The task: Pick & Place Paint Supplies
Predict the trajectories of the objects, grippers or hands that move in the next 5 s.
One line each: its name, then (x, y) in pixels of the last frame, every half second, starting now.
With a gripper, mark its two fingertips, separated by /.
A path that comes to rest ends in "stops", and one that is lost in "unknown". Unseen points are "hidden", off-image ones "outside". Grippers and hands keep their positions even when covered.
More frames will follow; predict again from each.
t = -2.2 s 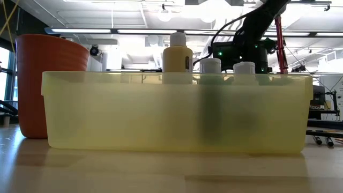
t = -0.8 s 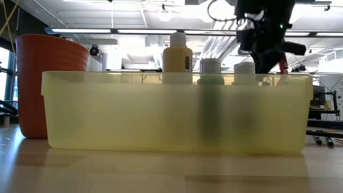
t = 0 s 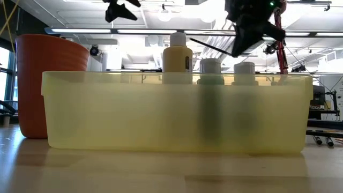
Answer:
black paintbrush with silver ferrule: (219, 50) (189, 22) (181, 5) (180, 5) (180, 1) (180, 1) (180, 1) hidden hidden hidden hidden
robot's left gripper: (137, 18)/(140, 6) (140, 10)/outside (156, 3)/outside outside (169, 8)/outside outside outside outside outside outside outside
robot's right gripper: (233, 56)/(233, 56) (207, 28)/(207, 28) (198, 12)/(198, 12) (199, 12)/(198, 11) (197, 6)/(197, 6) (197, 8)/(197, 8) (197, 8)/(197, 8) (197, 8)/(197, 7) outside outside outside

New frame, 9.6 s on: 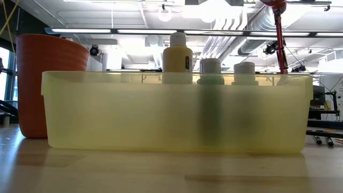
black paintbrush with silver ferrule: hidden (124, 1) (97, 16) (71, 30) (59, 40) (56, 46) (57, 64) (58, 74) stops
robot's left gripper: outside outside outside outside (77, 20)/(76, 19) (70, 32)/(69, 31) (81, 49)/(72, 40) outside outside outside outside
robot's right gripper: outside outside outside outside outside outside outside outside outside outside outside/(271, 3)

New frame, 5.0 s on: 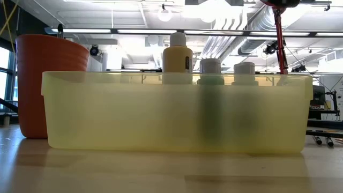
robot's right gripper: outside/(271, 3) (298, 16)/(298, 23) (317, 39)/(312, 44) (338, 87)/(332, 89) (342, 116)/(335, 116) (323, 116)/(326, 116) (301, 114)/(311, 115) (294, 114)/(305, 117) (302, 123)/(314, 125) (328, 126)/(332, 126) (340, 135)/(340, 135)

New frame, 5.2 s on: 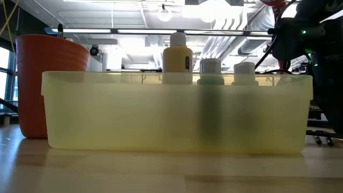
robot's right gripper: (332, 133)/(332, 133) (296, 127)/(296, 127) (276, 126)/(276, 126) (268, 121)/(268, 121) (272, 122)/(272, 122) (261, 120)/(271, 122) (265, 131)/(271, 131) (269, 131)/(269, 131) (264, 125)/(265, 125) (251, 103)/(251, 103) (233, 59)/(233, 59)

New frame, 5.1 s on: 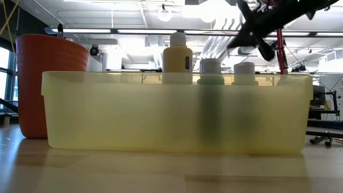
thin black paintbrush: (227, 51) (217, 32) (203, 18) (190, 10) (185, 7) (185, 7) (186, 10) (186, 9) (185, 9) (178, 6) (146, 3)
robot's left gripper: outside outside outside outside (171, 6)/outside outside outside outside outside outside outside
robot's right gripper: (227, 48)/(227, 48) (218, 20)/(218, 20) (209, 6)/(209, 6) outside outside outside outside outside outside outside outside

